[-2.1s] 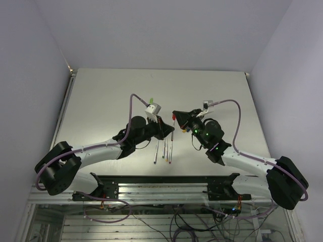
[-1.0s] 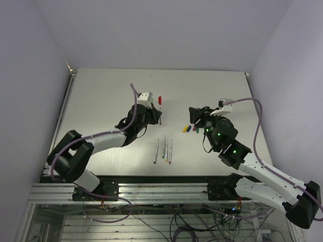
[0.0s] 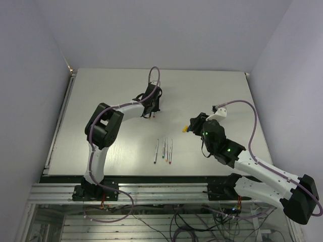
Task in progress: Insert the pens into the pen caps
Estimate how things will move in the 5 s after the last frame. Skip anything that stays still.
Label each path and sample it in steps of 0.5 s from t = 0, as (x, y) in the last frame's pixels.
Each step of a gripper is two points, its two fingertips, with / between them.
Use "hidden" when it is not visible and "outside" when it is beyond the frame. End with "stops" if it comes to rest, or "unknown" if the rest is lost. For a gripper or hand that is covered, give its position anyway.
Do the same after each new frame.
white pen with blue end: (156, 151) (156, 151) (156, 151) (156, 151) (156, 151) (156, 151) (156, 151) (155, 151) (152, 149) (149, 145) (148, 141)
robot's left gripper: (156, 108)/(156, 108) (154, 110)/(154, 110) (153, 108)/(155, 108) (151, 105)/(154, 105) (154, 125)/(160, 127) (151, 140)/(160, 143) (151, 146)/(158, 150) (151, 151)/(155, 153) (153, 152)/(153, 152) (153, 146)/(153, 146) (148, 143)/(148, 143)
robot's right gripper: (192, 119)/(198, 120) (190, 120)/(196, 121) (190, 119)/(196, 121) (190, 119)/(199, 121) (193, 123)/(203, 127) (192, 128)/(206, 132) (192, 128)/(204, 132) (192, 128)/(204, 132) (193, 130)/(201, 133) (190, 127)/(196, 128) (186, 126)/(191, 127)

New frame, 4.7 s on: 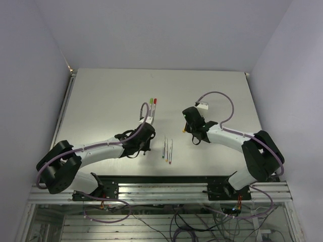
white pen with blue end: (148, 143) (148, 141) (148, 141) (148, 142) (150, 141) (154, 139) (164, 134) (173, 128) (176, 126) stops
robot's left gripper: (148, 144)/(148, 144) (148, 143)/(148, 143) (148, 143)/(148, 143) (148, 143)/(148, 143) (148, 143)/(148, 143) (154, 140)/(154, 140) (164, 136)/(164, 136) (173, 130)/(173, 130) (175, 129)/(175, 129) stops
robot's right gripper: (188, 126)/(193, 127) (187, 126)/(191, 127) (188, 127)/(192, 128) (188, 126)/(192, 127) (189, 126)/(190, 126) (191, 123)/(192, 123) (188, 116)/(189, 116) (185, 105)/(186, 105) stops

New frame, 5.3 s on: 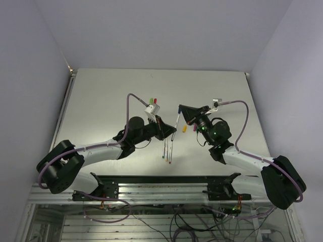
white pen with blue end: (176, 127) (174, 129) (173, 129) (170, 129) (167, 129) (164, 127) (158, 120) (144, 106) (141, 107) (145, 108) (147, 109)
blue pen cap: (180, 109) (178, 112) (175, 115) (171, 116) (168, 117) (165, 115) (159, 108) (144, 94) (142, 96) (146, 98) (149, 100)
robot's left gripper: (175, 129)/(175, 129) (174, 130)/(174, 130) (173, 129)/(173, 129) (171, 128)/(171, 128) (166, 129)/(166, 129) (166, 127)/(166, 127) (159, 121)/(159, 121) (140, 108)/(140, 108) (144, 108)/(144, 108) (146, 108)/(146, 108) (146, 110)/(149, 109)
robot's right gripper: (180, 106)/(181, 106) (179, 108)/(179, 108) (175, 112)/(176, 111) (172, 112)/(173, 112) (168, 114)/(169, 114) (167, 113)/(170, 112) (178, 110)/(189, 110) (183, 117)/(194, 119) (182, 119)/(193, 121) stops

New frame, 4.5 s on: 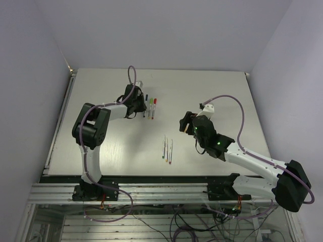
white pen with green end: (164, 147) (164, 147) (164, 147) (164, 147) (164, 147) (164, 147) (162, 146) (158, 145) (158, 144) (159, 144) (160, 142)
robot's left gripper: (146, 109)/(146, 109) (146, 110)/(149, 109) (144, 107)/(148, 106) (150, 120)/(155, 121) (160, 141)/(165, 143) (160, 146)/(164, 148) (159, 148)/(163, 150) (153, 148)/(157, 149) (155, 147)/(158, 148) (157, 147)/(157, 147) (159, 144)/(159, 144)
robot's right gripper: (181, 120)/(193, 122) (181, 120)/(193, 122) (181, 120)/(193, 122) (184, 120)/(195, 123) (188, 124)/(200, 126) (189, 125)/(201, 128) (189, 125)/(201, 128) (189, 125)/(201, 128) (189, 125)/(201, 128) (193, 127)/(204, 131) (202, 129)/(208, 131)

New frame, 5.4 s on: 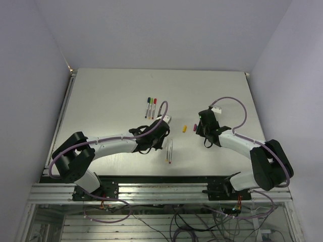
white pen with green end: (160, 140) (160, 139) (159, 139) (159, 139) (159, 139) (160, 139) (169, 135) (181, 131) (183, 129) stops
dark green pen cap: hidden hidden hidden hidden hidden hidden (199, 122) (195, 116) (193, 111) (192, 110) (191, 111)
robot's left gripper: (160, 142)/(160, 142) (160, 142)/(160, 142) (158, 142)/(158, 142) (158, 142)/(158, 142) (158, 142)/(158, 142) (159, 142)/(159, 142) (169, 138)/(169, 138) (180, 134)/(180, 134) stops
robot's right gripper: (199, 129)/(205, 131) (197, 130)/(203, 131) (196, 128)/(201, 129) (196, 127)/(201, 128) (199, 128)/(200, 128) (200, 131)/(201, 131) (200, 119)/(201, 119) (195, 113)/(196, 113) (194, 107)/(195, 107) (193, 107)/(193, 107) (192, 108)/(192, 108)

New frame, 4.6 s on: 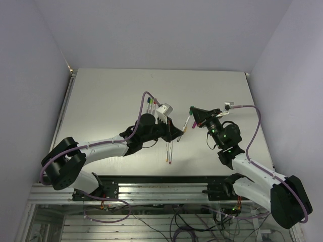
white pen with green end: (184, 128) (183, 128) (183, 128) (183, 128) (182, 128) (179, 129) (178, 129) (176, 129) (172, 124) (168, 116) hidden
dark green pen cap: (191, 110) (190, 111) (191, 111) (189, 110) (186, 112) (181, 114) (180, 115) (177, 115) (173, 111) (169, 104) hidden
robot's left gripper: (182, 133)/(182, 133) (181, 133)/(181, 133) (181, 132)/(181, 132) (182, 132)/(182, 132) (180, 131)/(180, 131) (178, 131)/(178, 131) (178, 130)/(178, 130) (176, 130)/(176, 130) (172, 124)/(172, 124) (167, 117)/(167, 117) (162, 112)/(162, 112)
robot's right gripper: (192, 107)/(193, 107) (191, 108)/(192, 108) (192, 108)/(193, 108) (190, 108)/(191, 107) (187, 110)/(188, 109) (182, 112)/(183, 112) (180, 113)/(181, 113) (177, 114)/(177, 114) (171, 113)/(174, 112) (192, 106)/(198, 107) (195, 116)/(202, 119)

